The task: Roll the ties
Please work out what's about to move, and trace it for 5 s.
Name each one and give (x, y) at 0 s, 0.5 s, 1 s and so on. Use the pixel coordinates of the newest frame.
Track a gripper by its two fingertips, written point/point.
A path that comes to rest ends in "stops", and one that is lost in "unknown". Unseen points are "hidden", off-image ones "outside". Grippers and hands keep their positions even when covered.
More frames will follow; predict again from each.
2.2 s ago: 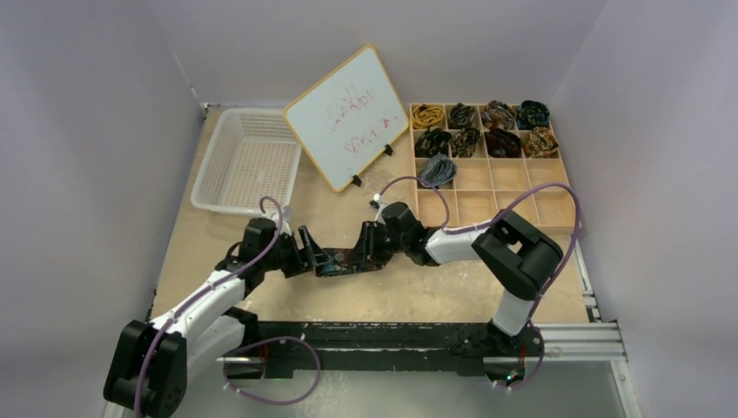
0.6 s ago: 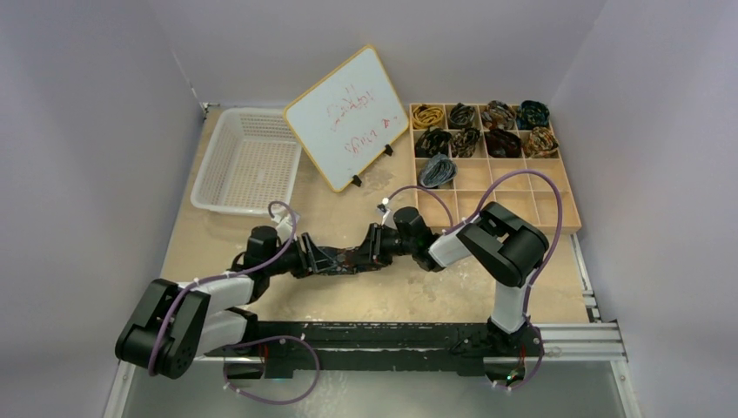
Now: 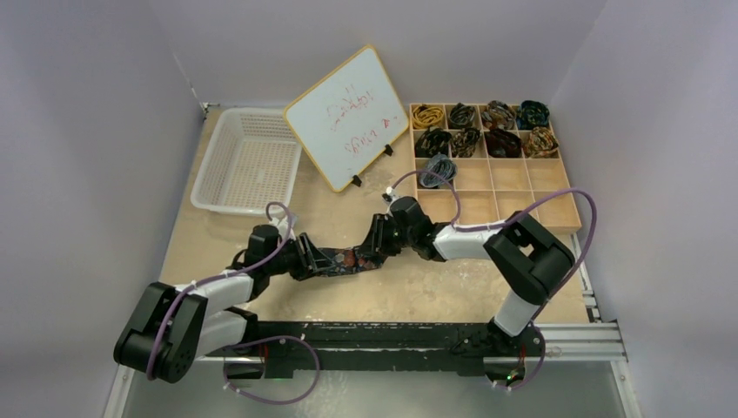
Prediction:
dark floral tie: (348, 261) (347, 260) (346, 255) (344, 248) (343, 246) (343, 245) (349, 243) (355, 241) (361, 240) stops
robot's left gripper: (327, 268)/(334, 263) (324, 265)/(332, 260) (322, 257)/(333, 253) (321, 249)/(332, 247) (317, 244)/(329, 243) (321, 237)/(334, 238) (330, 235)/(344, 238) (349, 234)/(371, 239) (352, 216)/(377, 217) (318, 233)/(338, 229) (334, 232)/(350, 230)
robot's right gripper: (359, 250)/(366, 251) (364, 256)/(371, 256) (363, 259)/(370, 260) (364, 251)/(372, 252) (380, 241)/(390, 243) (383, 243)/(394, 246) (390, 241)/(404, 246) (403, 238)/(416, 246) (392, 235)/(410, 244) (370, 235)/(388, 238) (368, 244)/(380, 246)

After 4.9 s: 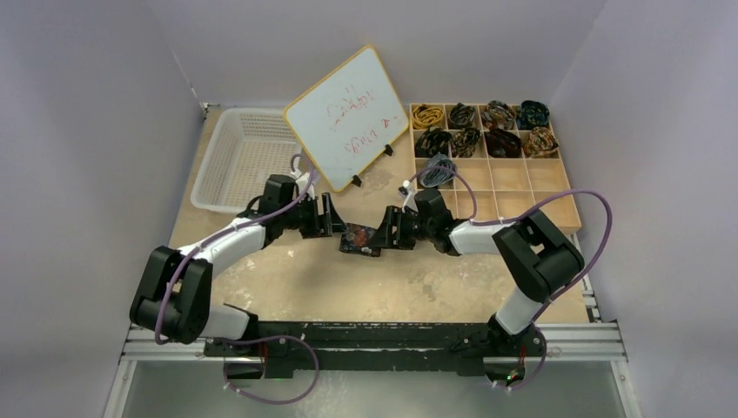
dark floral tie: (361, 240) (361, 240) (362, 241) (363, 242) (364, 244) (365, 246) (366, 247) (370, 247) (373, 251) stops
robot's left gripper: (333, 232)/(349, 229) (338, 238)/(352, 236) (346, 245)/(356, 244) (353, 248)/(362, 247) (359, 249)/(365, 248) (361, 250)/(365, 250) (358, 251)/(361, 253) (365, 252)/(366, 256) (367, 256)/(367, 260) stops
robot's right gripper: (369, 243)/(382, 245) (368, 244)/(377, 245) (370, 247)/(377, 248) (370, 248)/(376, 250) (370, 251)/(375, 253) (369, 249)/(379, 252) (373, 238)/(385, 233) (376, 239)/(379, 221) (366, 258)/(367, 241) (368, 264)/(368, 252) (368, 264)/(368, 257)

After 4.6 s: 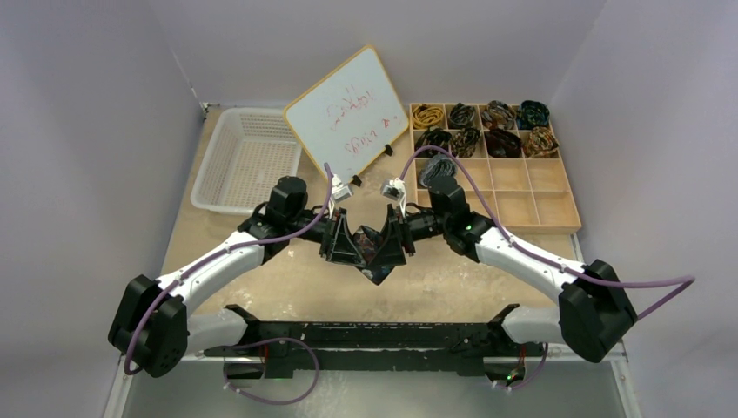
dark floral tie: (374, 254) (374, 255) (370, 258) (372, 243) (413, 197) (451, 177) (456, 194) (461, 191) (471, 177) stops
robot's left gripper: (366, 258)/(366, 262) (366, 257)/(367, 263) (359, 239)/(369, 250) (322, 225)/(346, 227) (319, 229)/(343, 231) (319, 231)/(343, 233) (319, 233)/(343, 235) (318, 234)/(343, 236) stops
robot's right gripper: (368, 264)/(368, 254) (368, 263)/(368, 257) (366, 265)/(367, 262) (367, 248)/(370, 246) (408, 199)/(413, 201) (447, 176)/(453, 180) (451, 194)/(458, 197) (453, 195)/(460, 200) (474, 172)/(481, 177) (474, 174)/(480, 179) (470, 168)/(476, 173)

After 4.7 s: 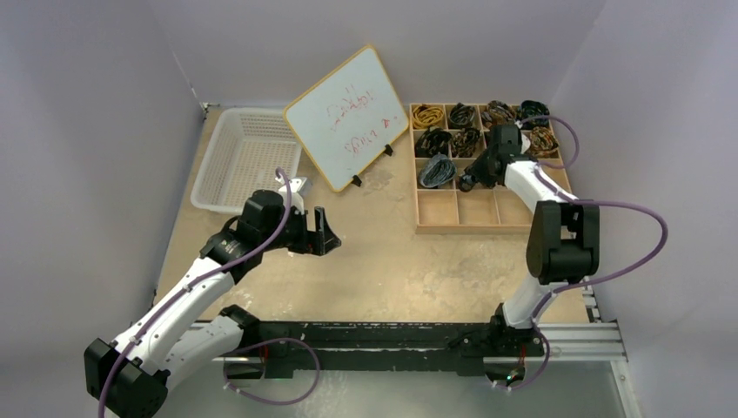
robot's right gripper: (472, 172)/(478, 177) (470, 167)/(476, 171) (473, 173)/(478, 178) (470, 174)/(476, 178) (469, 174)/(475, 178) (464, 176)/(470, 180) (466, 176)/(474, 182) (463, 173)/(479, 184) (468, 153)/(490, 168) (471, 158)/(486, 167) (473, 166)/(485, 172)

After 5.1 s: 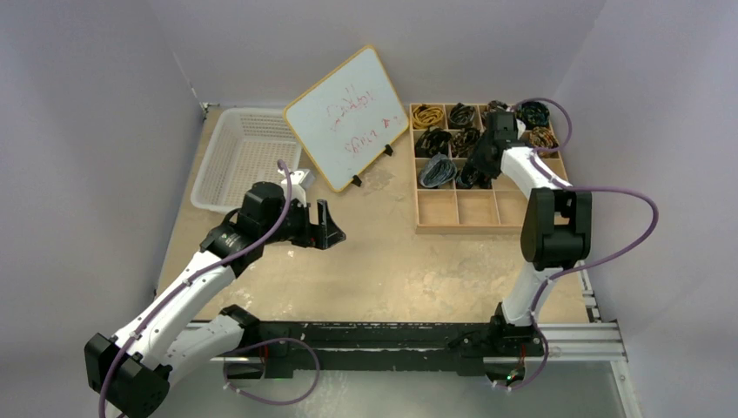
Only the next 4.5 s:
robot's left gripper: (320, 230)/(345, 235) (317, 228)/(342, 233) (317, 228)/(342, 233) (317, 228)/(343, 233) (317, 228)/(342, 233) (317, 228)/(342, 232) (304, 221)/(331, 222) (297, 217)/(326, 216) (289, 214)/(320, 212) (267, 196)/(302, 193)
robot's right gripper: (473, 164)/(485, 171) (489, 151)/(503, 160) (488, 166)/(495, 171) (487, 173)/(488, 173) (486, 172)/(486, 172) (485, 170)/(492, 175) (484, 134)/(506, 147) (416, 164)/(439, 164) (417, 141)/(450, 134) (460, 148)/(495, 153)

